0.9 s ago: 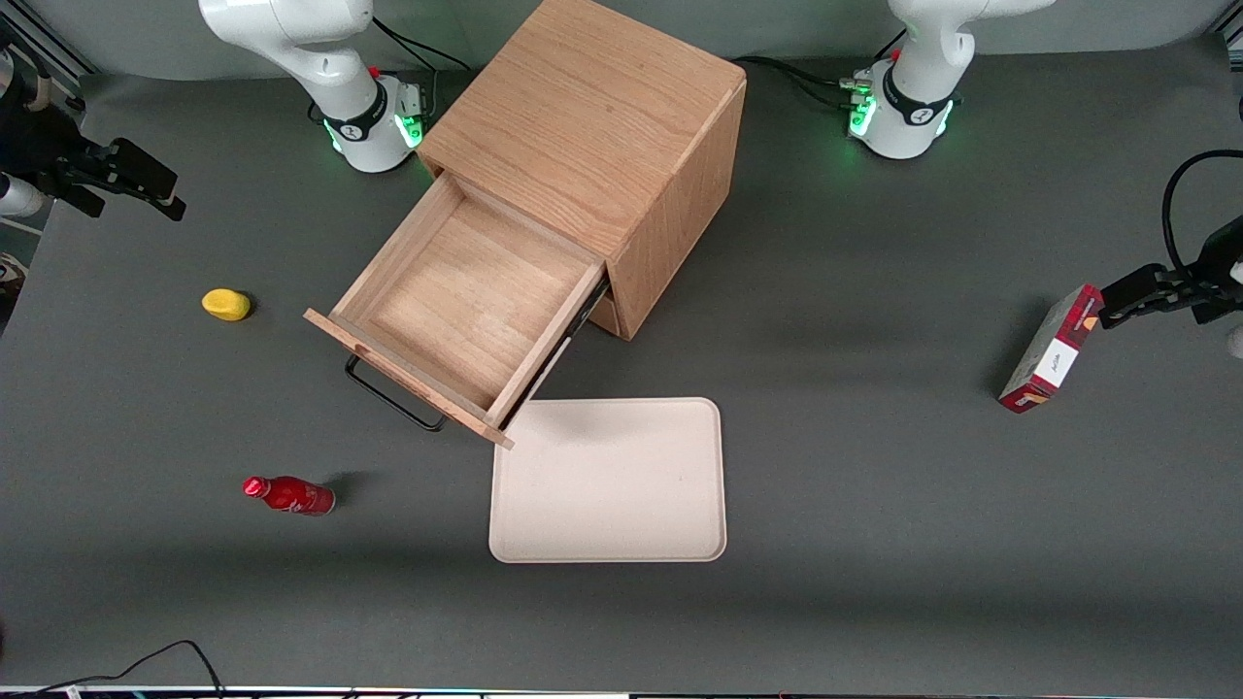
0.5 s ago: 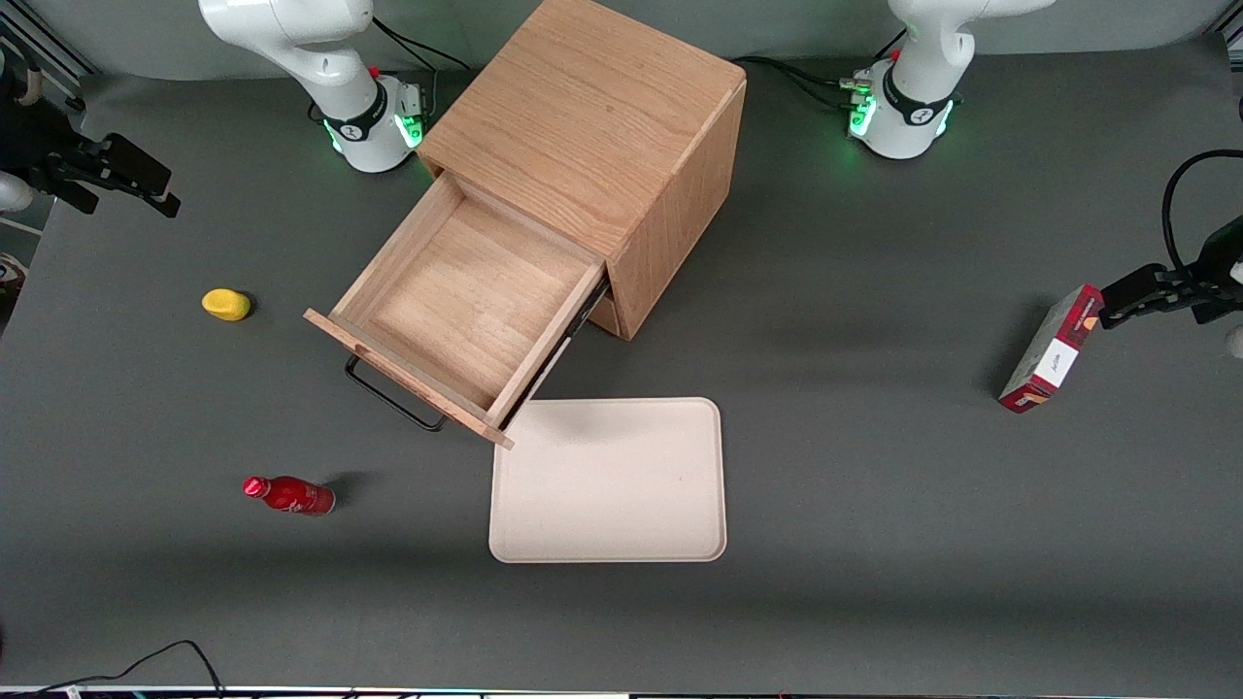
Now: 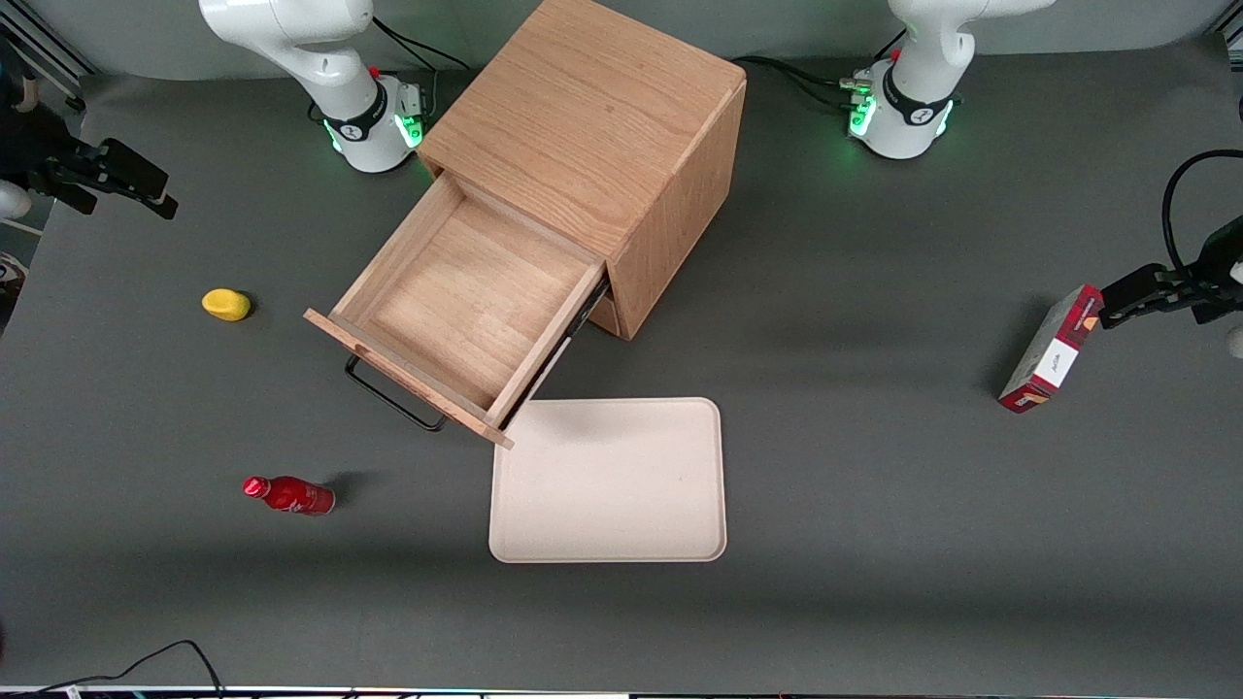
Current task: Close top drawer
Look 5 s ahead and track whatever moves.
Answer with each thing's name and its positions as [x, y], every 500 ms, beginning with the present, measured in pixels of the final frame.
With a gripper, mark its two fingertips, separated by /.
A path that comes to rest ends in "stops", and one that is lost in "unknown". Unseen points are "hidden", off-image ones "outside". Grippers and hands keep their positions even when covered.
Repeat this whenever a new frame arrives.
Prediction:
gripper: [99, 209]/[173, 213] [89, 221]/[165, 225] [120, 313]/[204, 310] [149, 312]/[229, 292] [162, 337]/[228, 280] [193, 364]/[245, 296] [237, 399]/[281, 336] [302, 437]/[339, 380] [329, 435]/[365, 385] [349, 430]/[386, 386] [358, 427]/[395, 386]

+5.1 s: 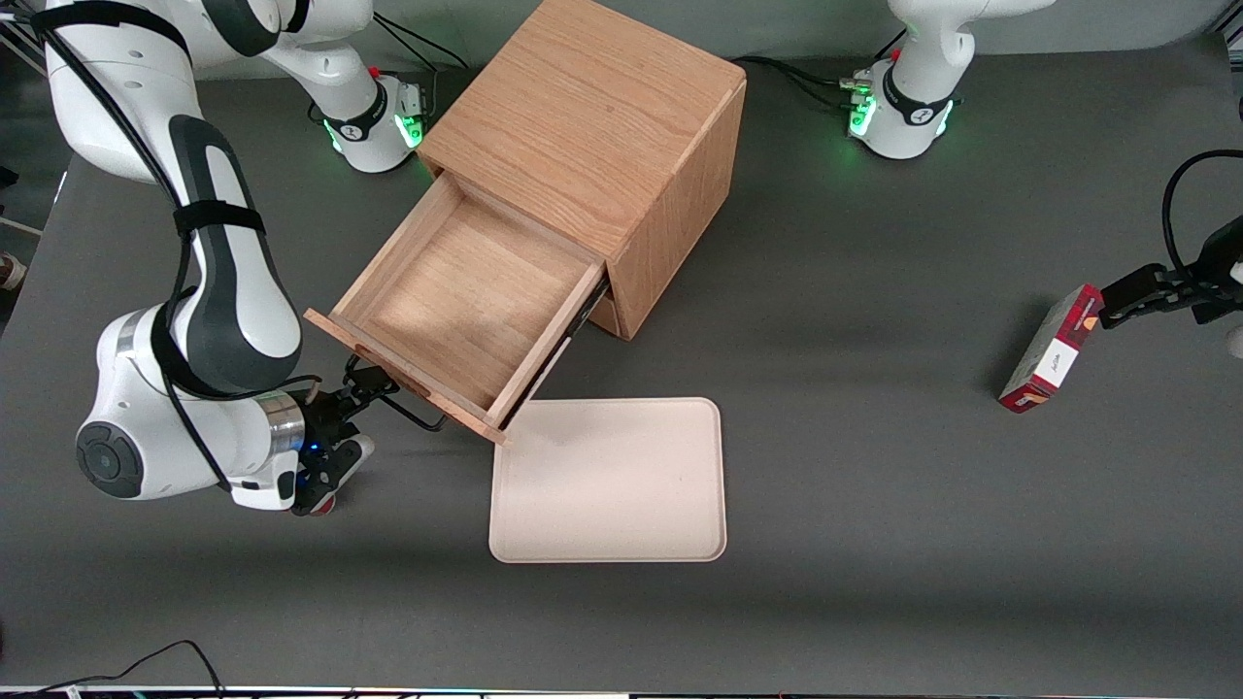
wooden top drawer: [464, 309] [486, 280] [507, 252] [530, 221] [552, 191] [565, 174] stops
gripper: [358, 427]/[395, 386] [373, 408]/[410, 370] [403, 365]/[441, 328] [429, 328]/[469, 294] [458, 295]/[498, 262] [473, 269]/[513, 237] [474, 266]/[515, 235] [472, 262]/[514, 228] [398, 217]/[456, 180] [180, 93]/[261, 88] [99, 165]/[168, 180]

